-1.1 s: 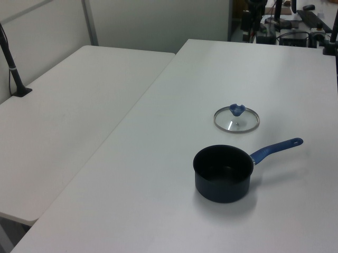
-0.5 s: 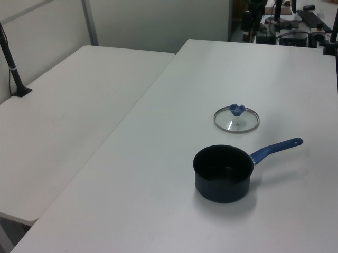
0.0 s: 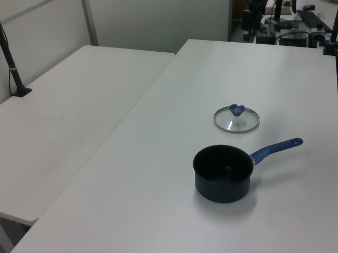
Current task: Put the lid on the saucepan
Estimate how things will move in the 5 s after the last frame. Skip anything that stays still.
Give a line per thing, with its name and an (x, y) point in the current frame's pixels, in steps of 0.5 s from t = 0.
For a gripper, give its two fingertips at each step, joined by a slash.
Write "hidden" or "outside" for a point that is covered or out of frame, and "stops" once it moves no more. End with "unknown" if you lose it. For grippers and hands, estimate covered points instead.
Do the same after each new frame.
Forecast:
glass lid with blue knob: (237, 119) (237, 119) (237, 119) (237, 119) (237, 119) (237, 119) (237, 119) (238, 116) (231, 112) (216, 121) (214, 147)
gripper: (256, 30)/(247, 40) (256, 30)/(247, 40) (256, 33)/(247, 43) (251, 47)/(243, 57) (244, 75)/(238, 86) (237, 101)/(232, 113) (239, 104)/(235, 115) (239, 110)/(236, 117) (236, 97)/(233, 105) (217, 111)/(214, 121) (215, 136)/(214, 148)

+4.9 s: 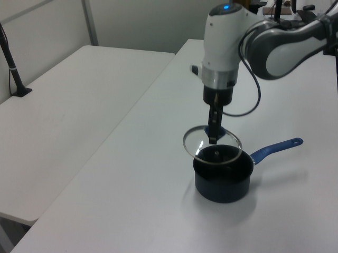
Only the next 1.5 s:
glass lid with blue knob: (213, 144) (218, 161) (221, 163) (221, 163)
gripper: (215, 132)/(213, 143) (219, 149)/(218, 161) (223, 148)/(221, 164) (228, 116)/(222, 133)

